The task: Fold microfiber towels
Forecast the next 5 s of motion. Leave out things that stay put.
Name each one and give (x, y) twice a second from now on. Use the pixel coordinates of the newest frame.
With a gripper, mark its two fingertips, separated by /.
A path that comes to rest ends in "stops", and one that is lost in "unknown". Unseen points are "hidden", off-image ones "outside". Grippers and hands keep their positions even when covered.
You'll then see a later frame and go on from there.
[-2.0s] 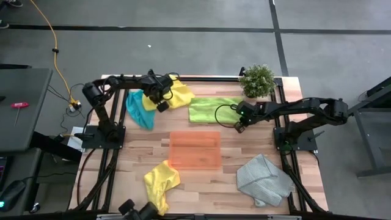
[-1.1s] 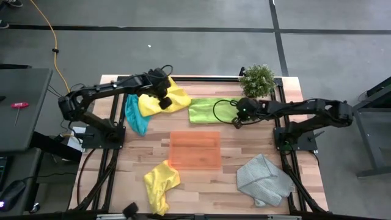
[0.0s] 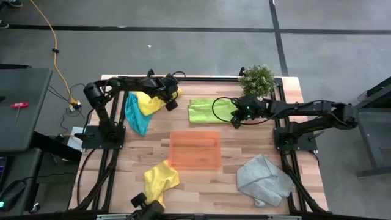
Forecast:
green microfiber towel: (216, 110) (216, 110) (216, 110) (216, 110) (216, 110) (216, 110) (216, 109) (216, 110) (214, 112) (212, 117) (212, 117)
robot's left gripper: (169, 97)/(169, 97) (184, 103)/(184, 103) (189, 104)/(189, 107) (188, 103)/(189, 107) (190, 106)/(190, 106) (197, 97)/(197, 97) (193, 101)/(193, 101) (191, 101)/(191, 101) (190, 102)/(190, 102) (187, 103)/(187, 103) (187, 103)/(187, 103)
robot's right gripper: (231, 114)/(231, 114) (231, 111)/(231, 111) (231, 111)/(231, 111) (231, 111)/(231, 111) (230, 111)/(230, 111) (230, 111)/(230, 111) (230, 110)/(230, 110) (238, 108)/(239, 108) (233, 119)/(233, 119) (234, 129)/(234, 129) (239, 117)/(239, 117)

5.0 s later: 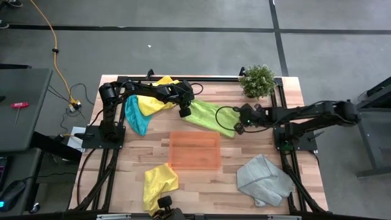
green microfiber towel: (212, 117) (212, 117) (212, 117) (212, 117) (212, 117) (212, 117) (212, 116) (213, 115) (214, 112) (217, 110) (216, 109)
robot's left gripper: (187, 103)/(187, 103) (187, 103)/(187, 103) (187, 103)/(187, 103) (187, 103)/(187, 103) (187, 103)/(187, 103) (188, 102)/(188, 102) (188, 102)/(188, 102) (189, 100)/(189, 100) (191, 96)/(191, 96) (193, 95)/(193, 95) (191, 92)/(191, 93)
robot's right gripper: (239, 117)/(239, 117) (235, 124)/(240, 120) (232, 122)/(236, 120) (233, 123)/(237, 122) (232, 121)/(236, 121) (234, 118)/(235, 118) (235, 116)/(235, 116) (234, 113)/(234, 113) (242, 107)/(242, 107) (246, 106)/(246, 106) (245, 105)/(247, 104)

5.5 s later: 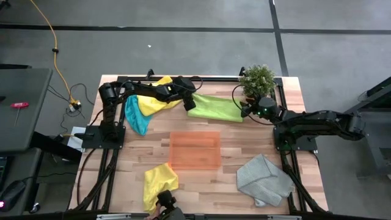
robot's left gripper: (190, 89)/(193, 95) (191, 105)/(191, 112) (191, 111)/(190, 117) (190, 113)/(189, 118) (189, 115)/(189, 116) (189, 115)/(189, 115) (189, 115)/(189, 115) (186, 119)/(186, 119) (187, 108)/(187, 108) (187, 104)/(187, 104) (187, 100)/(187, 100)
robot's right gripper: (239, 102)/(244, 100) (234, 108)/(238, 104) (234, 108)/(238, 104) (234, 108)/(238, 104) (235, 124)/(237, 119) (237, 123)/(240, 116) (237, 124)/(239, 120) (236, 126)/(236, 126) (233, 114)/(233, 114) (239, 114)/(239, 114) (239, 108)/(239, 108)

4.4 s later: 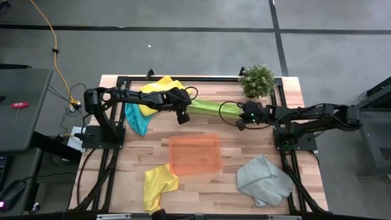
robot's left gripper: (186, 105)/(186, 105) (186, 100)/(186, 100) (186, 98)/(187, 98) (183, 91)/(185, 96) (187, 96)/(189, 101) (191, 103)/(191, 104) (191, 105)/(191, 105) (192, 112)/(192, 112) (192, 105)/(192, 105) (187, 102)/(187, 102) (180, 110)/(180, 110)
robot's right gripper: (239, 115)/(239, 115) (239, 108)/(239, 108) (237, 107)/(237, 107) (233, 104)/(238, 101) (235, 109)/(241, 106) (237, 111)/(242, 107) (236, 109)/(241, 106) (236, 111)/(241, 108) (234, 108)/(239, 105) stops

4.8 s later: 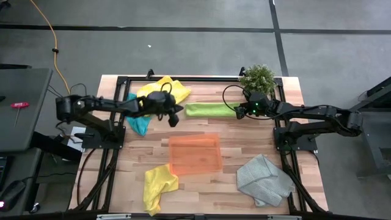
green microfiber towel: (213, 109) (213, 109) (214, 109) (215, 108) (215, 108) (212, 110) (211, 111) (209, 112) (205, 114) (202, 115) (200, 114)
robot's left gripper: (183, 108)/(183, 108) (182, 111)/(182, 111) (185, 111)/(185, 111) (189, 110)/(189, 110) (189, 111)/(189, 111) (188, 107)/(188, 107) (189, 107)/(189, 107) (198, 112)/(198, 112) (202, 113)/(202, 113) (204, 116)/(204, 116) (195, 108)/(195, 108)
robot's right gripper: (233, 108)/(239, 105) (236, 112)/(242, 110) (234, 112)/(240, 111) (231, 111)/(236, 110) (232, 112)/(233, 112) (229, 110)/(229, 109) (229, 110)/(229, 110) (224, 114)/(224, 114) (218, 113)/(218, 113) (214, 117)/(214, 117) (206, 116)/(206, 116)

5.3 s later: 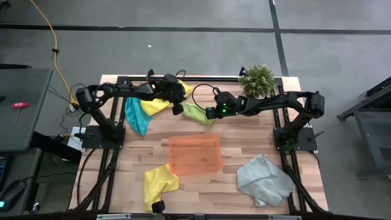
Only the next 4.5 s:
robot's left gripper: (186, 101)/(186, 101) (187, 114)/(187, 114) (191, 117)/(191, 117) (190, 116)/(190, 116) (189, 101)/(189, 101) (197, 115)/(197, 115) (188, 110)/(188, 110) (187, 113)/(187, 113) (187, 115)/(187, 115) (179, 93)/(179, 93)
robot's right gripper: (206, 115)/(206, 115) (206, 116)/(206, 116) (204, 120)/(204, 120) (196, 113)/(200, 114) (196, 115)/(200, 115) (199, 116)/(202, 114) (206, 119)/(211, 118) (202, 118)/(207, 121) (201, 118)/(205, 120) (204, 111)/(204, 111)

